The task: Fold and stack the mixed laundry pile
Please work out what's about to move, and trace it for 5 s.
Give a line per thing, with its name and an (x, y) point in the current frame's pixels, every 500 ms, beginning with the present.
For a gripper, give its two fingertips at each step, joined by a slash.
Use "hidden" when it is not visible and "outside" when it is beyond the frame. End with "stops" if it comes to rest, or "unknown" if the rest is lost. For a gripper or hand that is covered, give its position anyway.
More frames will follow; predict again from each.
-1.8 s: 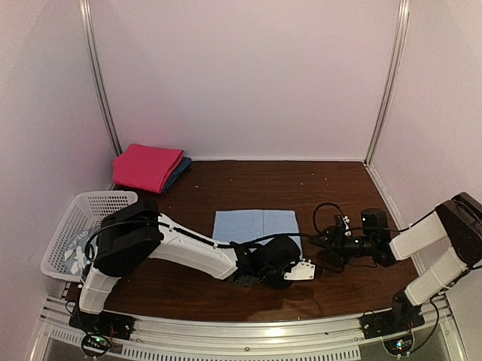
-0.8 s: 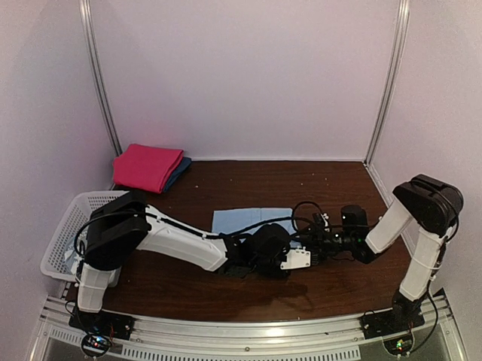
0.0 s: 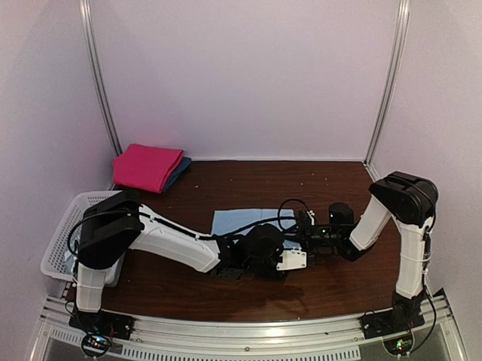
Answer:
light blue collared shirt: (255, 231) (257, 232) (290, 232) (337, 214) (350, 213) (308, 219) (297, 221) (297, 221) (298, 222) (271, 227) (269, 227)
robot's left gripper: (293, 257)/(293, 257) (290, 246)/(291, 259) (256, 218)/(269, 250) (244, 218)/(260, 248) (212, 207)/(233, 233) (168, 187)/(195, 199) (163, 185)/(190, 188) (249, 207)/(262, 211) (266, 236)/(274, 241) (218, 232)/(227, 236) (230, 213)/(245, 219)
robot's right gripper: (279, 234)/(280, 240) (281, 240)/(281, 240) (309, 230)/(309, 230) (365, 203)/(365, 203) (366, 186)/(366, 186) (285, 228)/(286, 228) (237, 216)/(256, 209) (334, 211)/(346, 215) (338, 222)/(344, 225) (326, 250)/(326, 250) (308, 217)/(315, 219)

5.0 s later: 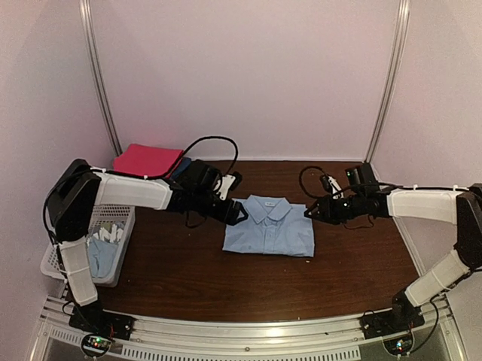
light blue collared shirt: (269, 227) (269, 227) (271, 230) (272, 232) (272, 231) (272, 230) (272, 228) (268, 229) (263, 229) (246, 213) (213, 181)
robot's left gripper: (233, 212)/(247, 218) (238, 226)/(251, 230) (215, 216)/(231, 220) (186, 213)/(203, 210) (183, 217)/(200, 212) (182, 218)/(199, 213) (193, 229)/(210, 222) (219, 233)/(232, 221) (233, 228)/(234, 226) (222, 198)/(222, 198) (194, 165)/(194, 166)
robot's right gripper: (305, 215)/(312, 217) (281, 234)/(288, 235) (288, 232)/(296, 231) (244, 235)/(253, 227) (230, 264)/(238, 253) (233, 253)/(234, 253) (235, 243)/(235, 242) (230, 242)/(231, 242) (220, 239)/(221, 237) (244, 221)/(262, 208) (267, 224)/(286, 212)

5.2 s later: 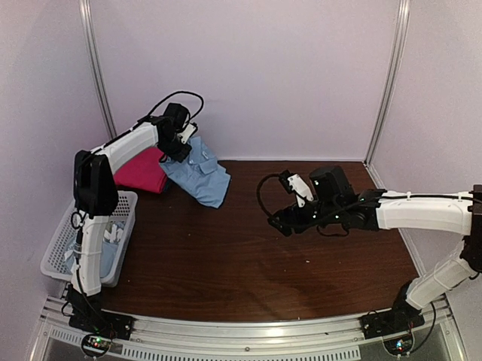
light blue collared shirt: (197, 172) (180, 163) (170, 154) (161, 149) (158, 154) (150, 160) (148, 161) (148, 161) (150, 162) (152, 163) (154, 164)
robot's left gripper: (179, 155)/(180, 156) (169, 143)/(169, 143) (163, 132)/(163, 133) (151, 127)/(152, 128) (138, 136)/(139, 136) (126, 153)/(133, 158) (120, 149)/(136, 154) (115, 162)/(133, 156) (122, 170)/(136, 162) (126, 182)/(142, 172) (111, 148)/(133, 142)
robot's right gripper: (269, 221)/(288, 210) (269, 221)/(288, 210) (268, 222)/(287, 212) (265, 223)/(284, 213) (263, 225)/(282, 216) (262, 224)/(280, 216) (261, 225)/(279, 217) (260, 226)/(278, 218) (260, 226)/(277, 218) (263, 229)/(281, 221) (271, 215)/(289, 207)

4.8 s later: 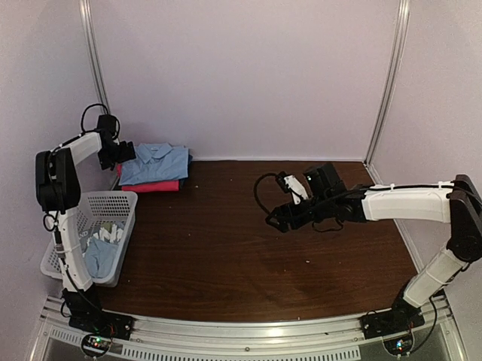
light blue printed T-shirt: (94, 250) (94, 250) (94, 250) (94, 251) (93, 247) (125, 207) (214, 130) (283, 181) (295, 223) (293, 222) (281, 221)
robot's left gripper: (113, 165)/(134, 157) (130, 139)/(153, 138) (133, 178)/(160, 179) (88, 227)/(113, 214) (103, 251)/(117, 243) (85, 163)/(85, 162) (181, 51)/(182, 51) (172, 144)/(195, 140) (218, 201)/(235, 210) (216, 222)/(230, 230) (175, 201)/(183, 202)
robot's right gripper: (267, 221)/(284, 213) (284, 205)/(303, 198) (304, 208)/(325, 202) (305, 212)/(326, 207) (304, 214)/(325, 208) (304, 213)/(324, 207) (305, 205)/(325, 200) (316, 198)/(337, 195) (315, 223)/(333, 221) (319, 232)/(340, 233) (340, 209)/(361, 215)

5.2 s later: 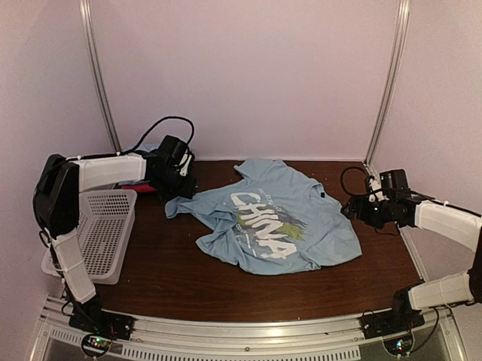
light blue printed T-shirt: (273, 220) (276, 220) (271, 218) (266, 218) (262, 218) (255, 216) (255, 215) (257, 209) (267, 191) (282, 171) (279, 217)
robot's left gripper: (182, 190)/(197, 194) (214, 231)/(229, 241) (189, 229)/(191, 230) (175, 220)/(178, 221) (171, 223)/(175, 223) (160, 244)/(165, 242) (151, 253)/(164, 247) (164, 251)/(167, 250) (175, 172)/(175, 172) (140, 62)/(140, 62) (132, 51)/(133, 51)
robot's right gripper: (341, 210)/(361, 217) (335, 238)/(352, 245) (335, 240)/(349, 246) (322, 243)/(335, 245) (315, 245)/(318, 245) (323, 213)/(323, 213) (332, 215)/(332, 215) (335, 212)/(335, 212) (355, 153)/(355, 153) (458, 54)/(458, 54) (467, 52)/(467, 52)

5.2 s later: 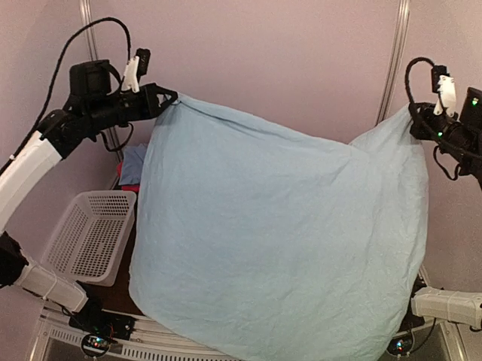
light blue printed T-shirt: (279, 233) (282, 244) (282, 247) (282, 247) (282, 247) (282, 247) (282, 247) (280, 247) (276, 249) (273, 259) (273, 259)
robot's left gripper: (176, 96)/(176, 96) (195, 154)/(208, 151) (180, 158)/(199, 156) (190, 220)/(204, 222) (201, 168)/(215, 168) (206, 172)/(217, 172) (212, 175)/(222, 175) (193, 153)/(208, 152) (183, 148)/(198, 147) (186, 187)/(199, 189) (176, 209)/(187, 209)
robot's right gripper: (411, 105)/(411, 105) (353, 133)/(369, 133) (340, 158)/(357, 159) (333, 201)/(345, 200) (328, 185)/(339, 183) (289, 189)/(302, 185) (243, 236)/(254, 228) (198, 238)/(207, 229) (187, 261)/(193, 253) (201, 299)/(206, 286) (247, 266)/(257, 257)

